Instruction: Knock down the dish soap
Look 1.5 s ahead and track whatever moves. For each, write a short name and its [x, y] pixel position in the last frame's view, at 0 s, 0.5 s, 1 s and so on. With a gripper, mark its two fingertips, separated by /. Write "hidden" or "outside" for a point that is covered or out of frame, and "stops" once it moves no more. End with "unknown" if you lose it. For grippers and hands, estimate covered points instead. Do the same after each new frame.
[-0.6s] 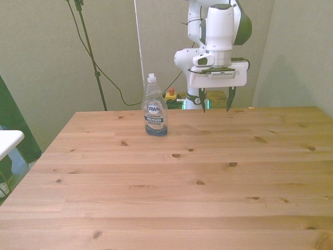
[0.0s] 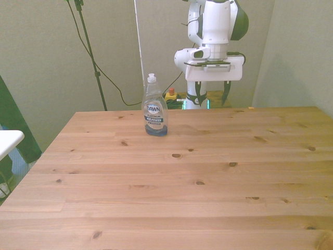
robot gripper: [200, 106]/[222, 105] [171, 94]/[184, 95] [159, 94]/[169, 95] [147, 95]/[153, 96]

